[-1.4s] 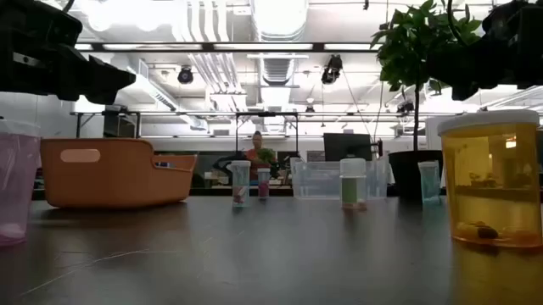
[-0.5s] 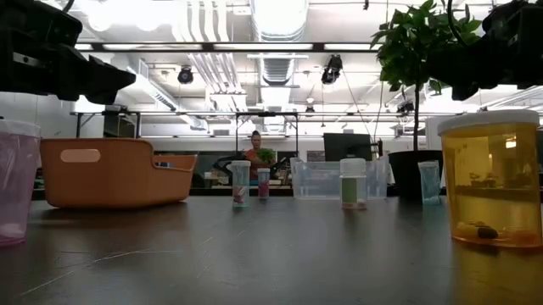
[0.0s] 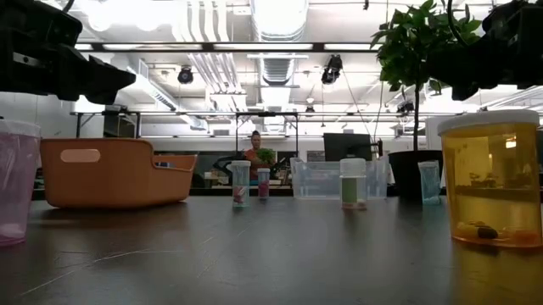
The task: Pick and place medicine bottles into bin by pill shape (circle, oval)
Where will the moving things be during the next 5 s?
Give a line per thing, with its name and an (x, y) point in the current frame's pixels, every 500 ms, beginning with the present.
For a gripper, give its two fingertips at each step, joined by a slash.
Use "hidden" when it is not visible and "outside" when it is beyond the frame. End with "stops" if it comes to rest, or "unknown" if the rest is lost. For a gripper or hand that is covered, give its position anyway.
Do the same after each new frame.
left gripper: (135, 79)/(133, 76) (135, 79)/(133, 76) (135, 79)/(133, 76) (135, 79)/(133, 76) (129, 12)/(124, 3) outside outside (223, 21)/(219, 19) (238, 79)/(235, 78) (247, 134)/(248, 130) (245, 162)/(248, 158)
right gripper: (422, 68)/(424, 65) (422, 68)/(424, 65) (422, 68)/(424, 65) (422, 68)/(424, 64) (420, 69)/(428, 50) (419, 69)/(425, 53) (425, 30)/(437, 13) (419, 7)/(428, 1) (413, 2)/(421, 0) stops

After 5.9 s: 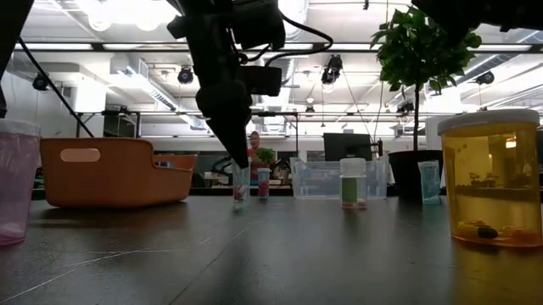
clear bottle with pink pills: (241, 183) (209, 130) (179, 99) hidden hidden hidden hidden hidden hidden hidden hidden
left gripper: (243, 169)/(246, 167) (210, 119)/(213, 117) (163, 114)/(166, 111) (133, 161)/(137, 158) (136, 174)/(143, 171) (163, 129)/(166, 127) (190, 85)/(190, 83) (210, 46)/(208, 44) (201, 35)/(199, 33) (199, 39)/(197, 36) (198, 42)/(196, 39)
right gripper: (411, 1)/(419, 0) (411, 2)/(419, 0) (411, 2)/(419, 0) (411, 2)/(419, 0) (411, 2)/(419, 0) (401, 1)/(410, 0) (392, 0)/(402, 0) (375, 4)/(384, 1) (339, 29)/(340, 13) (379, 83)/(386, 76) (422, 133)/(443, 138)

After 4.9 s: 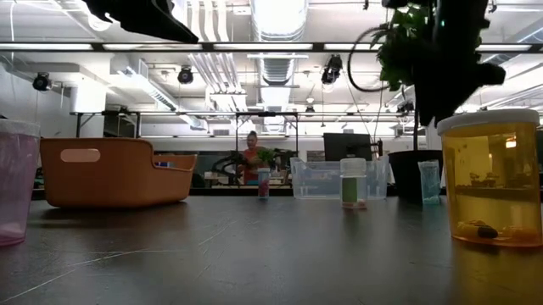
teal pill bottle: (429, 183) (429, 183) (429, 183) (428, 180) (407, 162) (336, 134) (301, 122) (312, 145) (313, 165) (311, 179) (309, 181)
left gripper: (198, 42)/(196, 39) (198, 42)/(196, 39) (198, 42)/(196, 39) (197, 42)/(195, 39) (193, 42)/(191, 39) (188, 35)/(186, 33) (185, 31)/(183, 29) stops
right gripper: (423, 127)/(440, 132) (417, 156)/(451, 159) (417, 171)/(449, 175) (418, 177)/(442, 179) (398, 160)/(419, 164) (327, 131)/(346, 132) (294, 119)/(308, 118) (305, 143)/(318, 139) (307, 159)/(320, 157) (307, 168)/(320, 169) (305, 167)/(317, 169)

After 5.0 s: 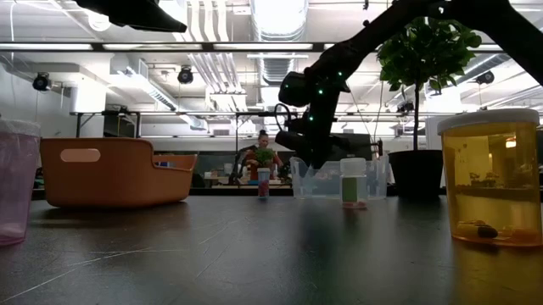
left gripper: (187, 30)/(185, 28) (187, 30)/(185, 28) (187, 30)/(185, 28) (188, 29)/(186, 27) (183, 44)/(185, 42) (175, 66)/(182, 64) (167, 87)/(179, 86) (149, 119)/(167, 119) (133, 149)/(155, 149) (132, 158)/(156, 157) (132, 159)/(155, 158)
right gripper: (305, 167)/(317, 169) (305, 163)/(314, 167) (291, 136)/(304, 138) (301, 83)/(311, 90) (324, 52)/(332, 57) (349, 31)/(355, 32) (373, 11)/(379, 8) (375, 10)/(380, 7) (375, 11)/(380, 7) (374, 14)/(382, 0) (374, 14)/(383, 0)

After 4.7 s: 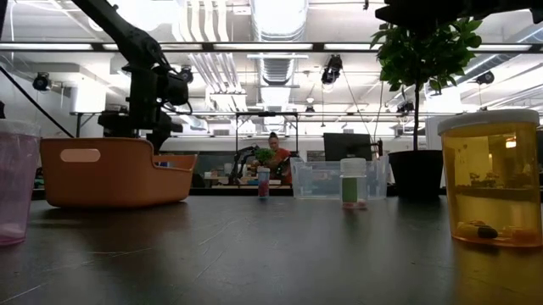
amber pill bottle: hidden hidden hidden hidden hidden (135, 110) (138, 79) (137, 93) (141, 113) (147, 138) (144, 156)
left gripper: (132, 158)/(156, 158) (132, 160)/(154, 159) (132, 168)/(149, 167) (129, 151)/(147, 150) (127, 125)/(145, 126) (124, 99)/(143, 101) (125, 64)/(142, 66) (130, 78)/(149, 77) (135, 100)/(157, 97) (138, 126)/(160, 123) (133, 145)/(155, 142)

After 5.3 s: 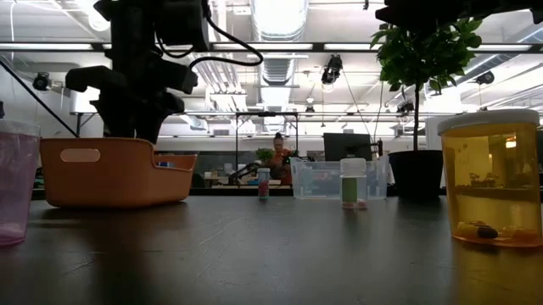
amber pill bottle: (143, 166) (146, 169) (148, 172) (149, 176) stops
left gripper: (130, 156)/(152, 153) (132, 158)/(156, 155) (135, 152)/(159, 150) (137, 145)/(163, 143) (170, 110)/(186, 108) (223, 56)/(222, 55) (220, 42)/(216, 41) (215, 39)/(211, 38) (212, 37)/(208, 36) (208, 35)/(204, 34) (205, 33)/(202, 32)
right gripper: (374, 14)/(383, 0) (374, 15)/(383, 1) (374, 15)/(383, 1) (374, 15)/(383, 1) (371, 12)/(380, 1) (366, 5)/(374, 0) (331, 1)/(340, 0) (318, 43)/(312, 27) (428, 53)/(372, 24) (511, 53)/(421, 16) outside

